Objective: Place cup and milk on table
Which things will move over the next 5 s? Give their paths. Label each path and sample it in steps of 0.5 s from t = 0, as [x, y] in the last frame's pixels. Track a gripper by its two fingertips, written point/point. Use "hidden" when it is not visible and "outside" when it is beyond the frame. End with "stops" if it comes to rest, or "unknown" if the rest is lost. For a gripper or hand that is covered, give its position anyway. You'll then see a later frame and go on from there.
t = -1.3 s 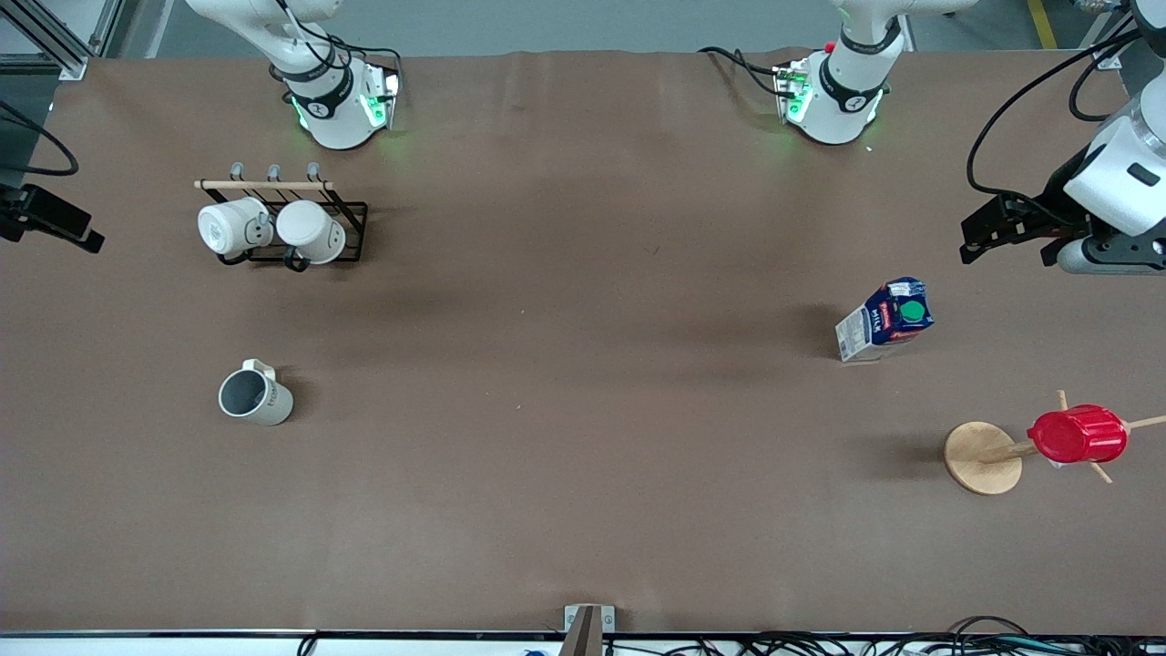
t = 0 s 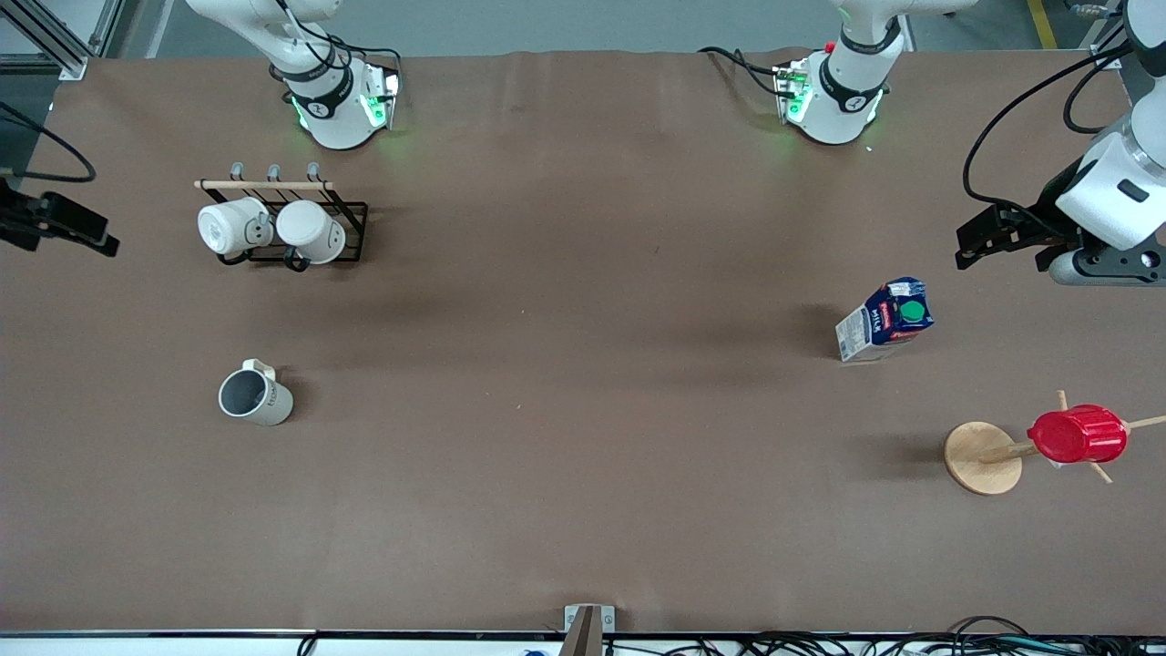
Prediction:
grey mug: [255, 394] [255, 394] [256, 394] [257, 394] [258, 394] [261, 395] [327, 385] [471, 355] [556, 348] [574, 351] [578, 354]
blue and white milk carton: [884, 321] [884, 321] [884, 321] [884, 321] [884, 321] [884, 321] [887, 324] [891, 341] [865, 372] [800, 376] [730, 368]
robot's left gripper: [960, 265]/[1034, 266] [941, 284]/[1008, 284] [927, 306]/[985, 304] [903, 314]/[958, 313] [888, 316]/[939, 315] [885, 314]/[934, 313] [897, 318]/[918, 318] [908, 334]/[927, 335] [881, 363]/[901, 365] [826, 375]/[846, 378] [739, 353]/[759, 356]
robot's right gripper: [41, 245]/[113, 250] [159, 341]/[218, 340] [202, 387]/[255, 381] [204, 398]/[256, 391] [229, 399]/[257, 395] [234, 398]/[237, 398] [296, 384]/[298, 385] [457, 348]/[459, 349] [543, 340]/[545, 340] [553, 345]/[561, 348] [524, 346]/[557, 360]

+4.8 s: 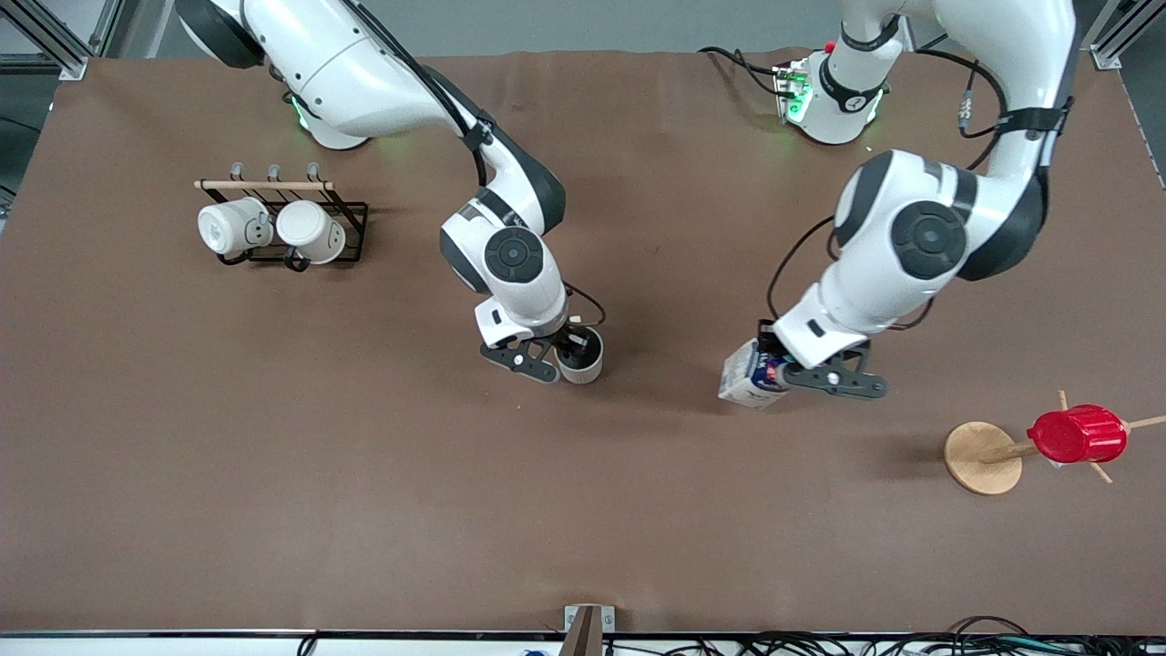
blue and white milk carton: [758, 372] [692, 363] [646, 353] [641, 348] hidden hidden hidden hidden [638, 341] stops
robot's left gripper: [774, 358]/[793, 361] [702, 351]/[722, 354] [650, 339]/[669, 341] [649, 338]/[667, 340] [643, 349]/[662, 348] [640, 346]/[659, 346] [633, 338]/[663, 339] [637, 349]/[695, 348] [732, 351]/[797, 346] [816, 320]/[884, 320] [902, 298]/[973, 298]
robot's right gripper: [547, 345]/[566, 353] [418, 344]/[471, 366] [161, 295]/[228, 315] [16, 236]/[94, 245] [19, 239]/[98, 245] [19, 236]/[98, 242] stops

